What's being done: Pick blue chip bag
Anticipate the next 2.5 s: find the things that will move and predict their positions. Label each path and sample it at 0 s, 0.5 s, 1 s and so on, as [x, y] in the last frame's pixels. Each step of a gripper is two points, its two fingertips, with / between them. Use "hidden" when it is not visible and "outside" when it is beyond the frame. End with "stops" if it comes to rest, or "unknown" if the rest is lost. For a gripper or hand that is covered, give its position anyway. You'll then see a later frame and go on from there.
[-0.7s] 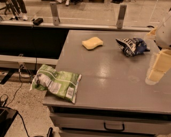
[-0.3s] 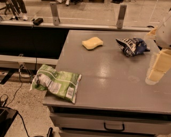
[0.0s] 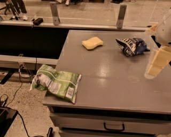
robot gripper: [148, 76]/[145, 33] [147, 64]/[147, 22] [144, 57]/[144, 20] [139, 55]/[138, 23] [134, 57]/[131, 33] [132, 54]/[130, 39]

